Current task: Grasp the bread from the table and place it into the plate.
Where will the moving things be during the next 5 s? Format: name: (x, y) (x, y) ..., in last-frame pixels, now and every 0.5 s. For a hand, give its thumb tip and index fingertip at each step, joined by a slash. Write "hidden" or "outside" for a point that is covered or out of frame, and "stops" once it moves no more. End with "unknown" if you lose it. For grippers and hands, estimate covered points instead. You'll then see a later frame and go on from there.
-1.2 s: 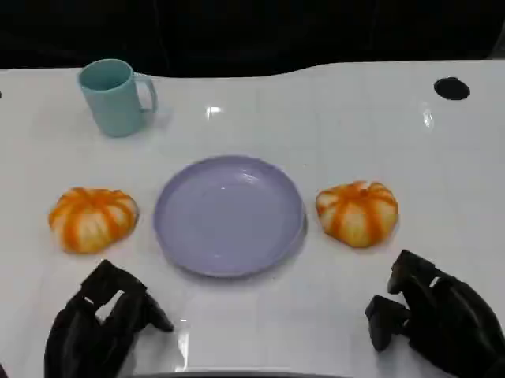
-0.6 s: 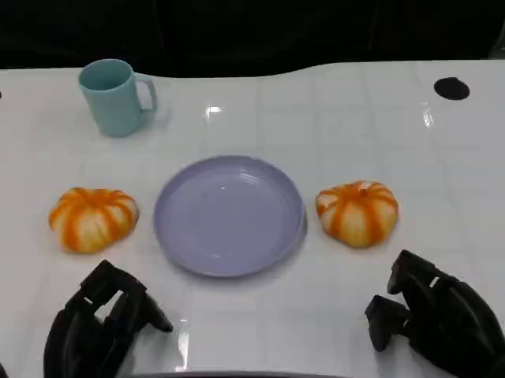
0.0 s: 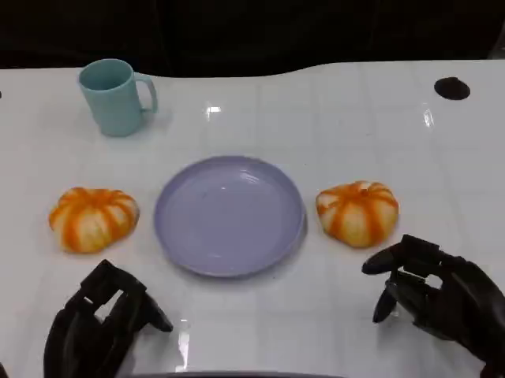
orange striped bread roll: (357, 214) (357, 214) (357, 214) (356, 214) (355, 213) (353, 213) (351, 208) (347, 196) (343, 184) (288, 175) (240, 182)
right robot hand: (376, 321)/(364, 270) (382, 302)/(360, 237) (388, 284)/(357, 205) (387, 271)/(352, 186) (376, 266)/(344, 187) (365, 260)/(336, 189) (355, 250)/(330, 186) (344, 233)/(329, 177) (334, 216)/(328, 167) (281, 208)/(274, 160) (237, 216)/(225, 168)

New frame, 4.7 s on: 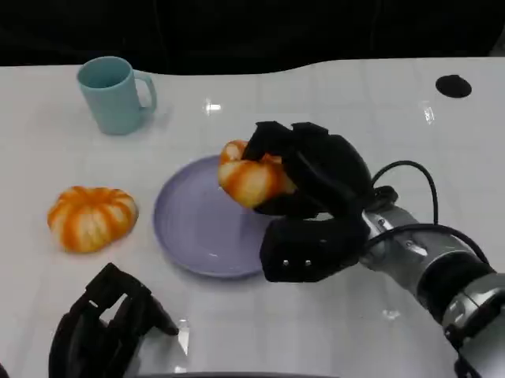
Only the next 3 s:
orange striped bread roll: (259, 174) (227, 187) (223, 208) (221, 220) stops
left robot hand: (176, 332)/(150, 296) (177, 333)/(151, 297) (178, 334)/(152, 297) (179, 333)/(153, 297) (181, 332)/(155, 296) (185, 328)/(159, 292) (183, 328)/(156, 291)
right robot hand: (254, 209)/(244, 159) (226, 221)/(212, 174) (225, 233)/(204, 178) (221, 233)/(196, 168) (228, 228)/(203, 149) (281, 225)/(278, 180) (350, 289)/(360, 246)

